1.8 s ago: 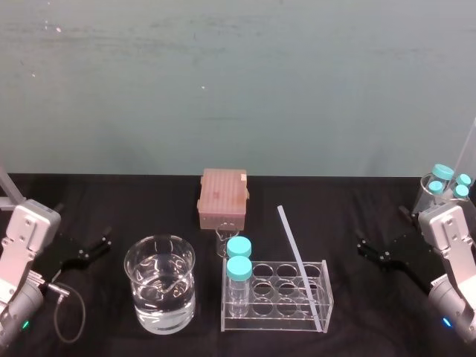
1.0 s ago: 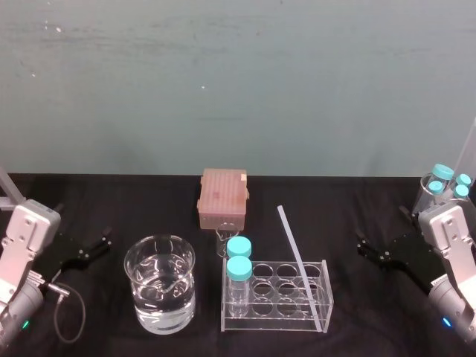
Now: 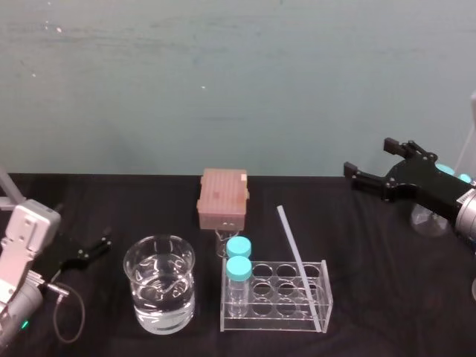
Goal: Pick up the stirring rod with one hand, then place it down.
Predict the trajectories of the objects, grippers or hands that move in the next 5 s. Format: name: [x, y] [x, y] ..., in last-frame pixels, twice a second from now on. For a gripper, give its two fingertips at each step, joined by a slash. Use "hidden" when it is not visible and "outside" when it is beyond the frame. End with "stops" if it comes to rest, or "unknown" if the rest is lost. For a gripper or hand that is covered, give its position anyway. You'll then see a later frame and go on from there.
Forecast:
white translucent stirring rod: [300, 268] [300, 268] [300, 268] [300, 268] [300, 268] [300, 268] [300, 268] [300, 268] [300, 268] [302, 268] [304, 245]
robot's right gripper: [344, 165]/[382, 143] [331, 211]/[368, 194] [302, 239]/[340, 221] [287, 248]/[323, 226] [274, 246]/[310, 224] [267, 249]/[304, 226] [266, 249]/[303, 226] [267, 248]/[302, 227] [275, 243]/[294, 232] [285, 239]/[288, 237] [285, 238]/[289, 236]

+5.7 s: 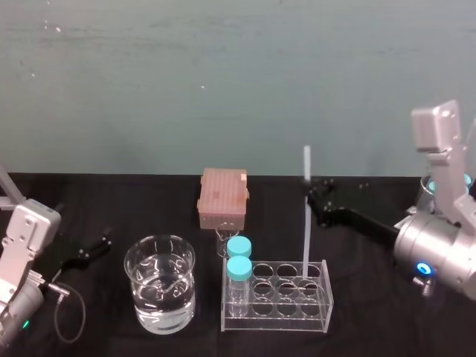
white translucent stirring rod: [307, 212] [328, 166] [332, 146] [330, 150] [330, 150] [330, 150] [330, 150] [330, 150] [330, 150] [330, 148] [329, 139]
robot's right gripper: [301, 181]/[304, 180] [330, 130]/[334, 128] [327, 121]/[331, 119] [327, 123]/[331, 122] [327, 123]/[330, 122] [327, 124]/[330, 122] [327, 124]/[330, 122] [327, 124]/[330, 122] [327, 124]/[330, 122] [327, 124]/[330, 122] [325, 115]/[328, 114]

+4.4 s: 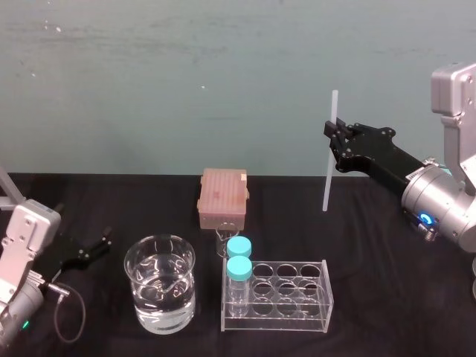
white translucent stirring rod: [330, 150] [329, 140] [327, 126] [318, 167] [321, 213] [320, 229] [317, 243] [313, 253] [310, 262] [312, 266] [305, 268]
robot's right gripper: [327, 124]/[330, 122] [325, 119]/[328, 117] [325, 97]/[329, 95] [315, 139]/[318, 137] [316, 188]/[318, 185] [314, 205]/[316, 203] [311, 217]/[313, 215] [305, 229]/[307, 226] [302, 238]/[304, 236] [302, 243]/[304, 241] [299, 245]/[305, 238]

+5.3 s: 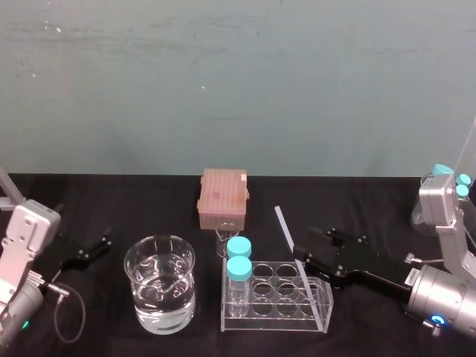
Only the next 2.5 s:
robot's right gripper: [293, 248]/[307, 233] [288, 253]/[313, 226] [303, 151]/[341, 129] [360, 169]/[405, 163] [362, 178]/[406, 173] [361, 177]/[405, 171]

